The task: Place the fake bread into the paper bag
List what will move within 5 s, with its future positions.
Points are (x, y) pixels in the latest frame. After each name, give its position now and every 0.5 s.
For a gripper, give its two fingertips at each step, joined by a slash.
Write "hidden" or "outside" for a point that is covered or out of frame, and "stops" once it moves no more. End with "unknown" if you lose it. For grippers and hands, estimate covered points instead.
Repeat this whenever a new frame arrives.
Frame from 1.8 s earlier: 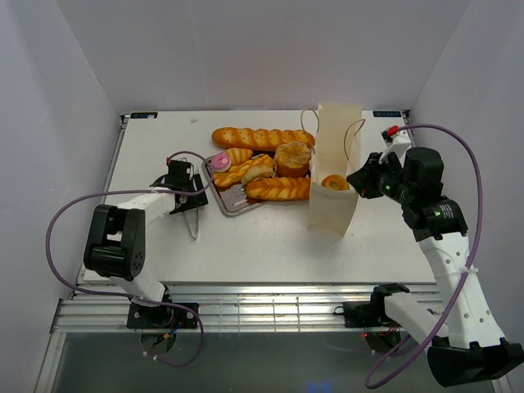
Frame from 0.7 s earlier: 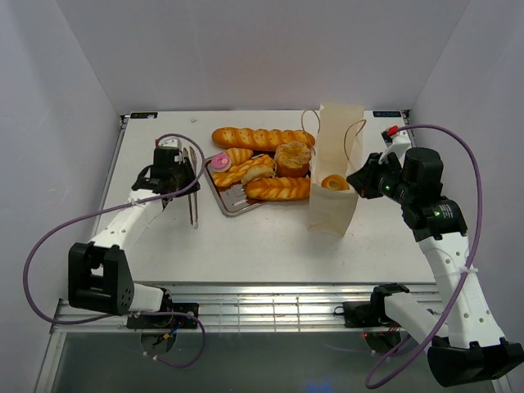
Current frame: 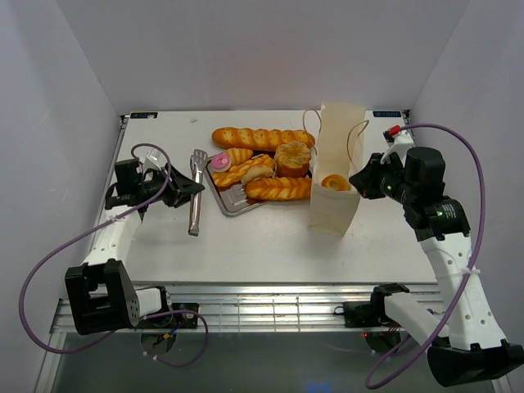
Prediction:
metal tongs: (196, 191) (189, 190) (181, 191) (179, 195) (181, 199) (185, 202) (182, 202) (188, 182) (192, 181) (196, 182) (205, 192)
robot's left gripper: (199, 194)/(203, 187) (187, 192)/(193, 185) (186, 196)/(192, 189) (173, 201)/(183, 194) (175, 208)/(190, 201) (174, 216)/(196, 206) (178, 216)/(190, 210) (186, 202)/(192, 199) (192, 190)/(202, 184) stops

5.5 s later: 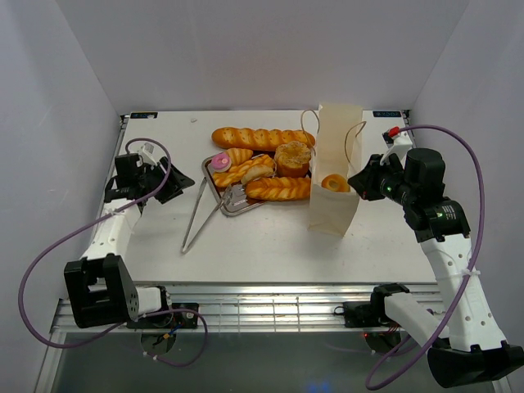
metal tongs: (204, 213) (205, 213) (205, 213) (205, 213) (204, 208) (195, 199) (202, 187) (195, 181) (185, 176) (180, 176) (185, 177)
robot's left gripper: (183, 191)/(194, 182) (190, 222)/(214, 216) (186, 226)/(210, 221) (190, 223)/(211, 219) (196, 223)/(208, 220) (200, 209)/(205, 208) (198, 194)/(204, 192) (183, 190)/(189, 185) (183, 183)/(189, 177) stops

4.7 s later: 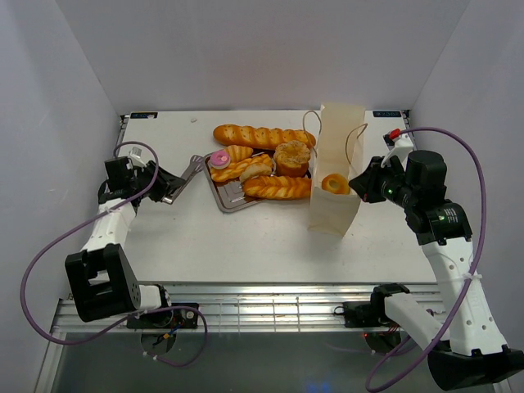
metal tongs: (185, 178) (186, 176) (190, 177) (190, 175) (192, 173) (193, 173) (195, 173) (198, 173) (199, 173) (201, 160) (242, 143)
pink frosted donut: (219, 159) (219, 159) (219, 159) (219, 159) (219, 159) (220, 160) (222, 160) (224, 159) (225, 158) (231, 136) (288, 114)
robot's left gripper: (180, 187)/(184, 181) (181, 185)/(185, 179) (183, 187)/(188, 181) (183, 181)/(188, 175) (187, 182)/(192, 175) (187, 183)/(192, 176) (188, 183)/(194, 176) (193, 183)/(198, 176) (197, 181)/(200, 178) (188, 164)/(191, 162) (238, 152)/(242, 152)

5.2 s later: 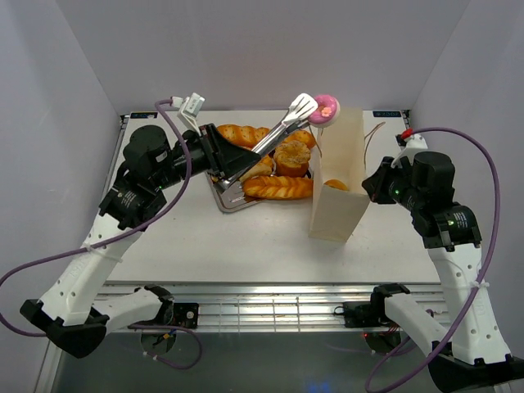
metal tongs: (269, 141) (301, 147) (300, 144) (298, 141) (300, 138) (306, 136) (275, 103) (229, 74) (189, 109) (184, 129) (190, 138)
pink frosted donut: (323, 111) (351, 123) (348, 120) (344, 117) (342, 115) hidden hidden (329, 178) stops
robot's left gripper: (257, 154)/(260, 155) (293, 158)/(298, 158) (292, 144)/(297, 145) (290, 147)/(295, 147) (292, 150)/(297, 150) (292, 147)/(304, 147) (294, 131)/(303, 132) (215, 87)/(225, 86) (173, 134)/(179, 129) (179, 144)/(185, 136) (182, 149)/(188, 141)
robot's right gripper: (363, 182)/(363, 182) (363, 171)/(376, 171) (361, 148)/(374, 150) (362, 139)/(369, 141) (370, 133)/(370, 133) (369, 133)/(369, 133) (370, 134)/(370, 134) (369, 136)/(369, 136) (365, 133)/(365, 133) stops

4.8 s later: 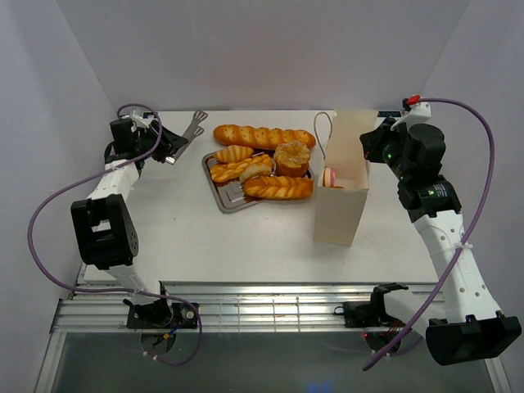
metal tongs: (188, 137) (192, 142) (198, 146) (203, 146) (204, 145) (205, 145) (204, 142) (202, 134) (202, 128) (206, 145) (208, 166)
long baguette: (264, 138) (264, 138) (264, 138) (264, 138) (264, 137) (264, 137) (264, 135) (263, 130) (263, 125) (265, 131) (266, 141)
robot's left gripper: (181, 148)/(187, 140) (185, 154)/(192, 146) (191, 157)/(198, 149) (196, 157)/(202, 149) (197, 154)/(202, 146) (199, 153)/(203, 147) (199, 152)/(202, 147) (194, 141)/(198, 136) (195, 134)/(199, 130) (201, 152)/(205, 148) (203, 181)/(207, 177)

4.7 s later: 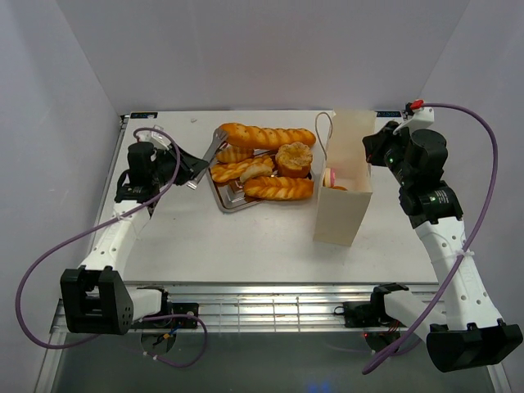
metal tongs: (209, 158) (207, 174) (213, 190) (220, 207) (225, 217) (228, 223) (228, 223) (226, 223) (225, 222) (221, 217) (216, 193)
robot's left gripper: (203, 166)/(207, 163) (203, 186)/(207, 182) (202, 190)/(210, 183) (203, 194)/(212, 186) (204, 200)/(214, 193) (215, 231)/(239, 222) (213, 237)/(235, 228) (216, 237)/(237, 229) (220, 234)/(232, 230) (220, 230)/(224, 228) (218, 199)/(221, 198)
robot's right gripper: (365, 138)/(365, 138) (365, 139)/(365, 139) (365, 139)/(365, 139) (363, 140)/(363, 140) (362, 141)/(362, 141) (360, 144)/(360, 144) stops

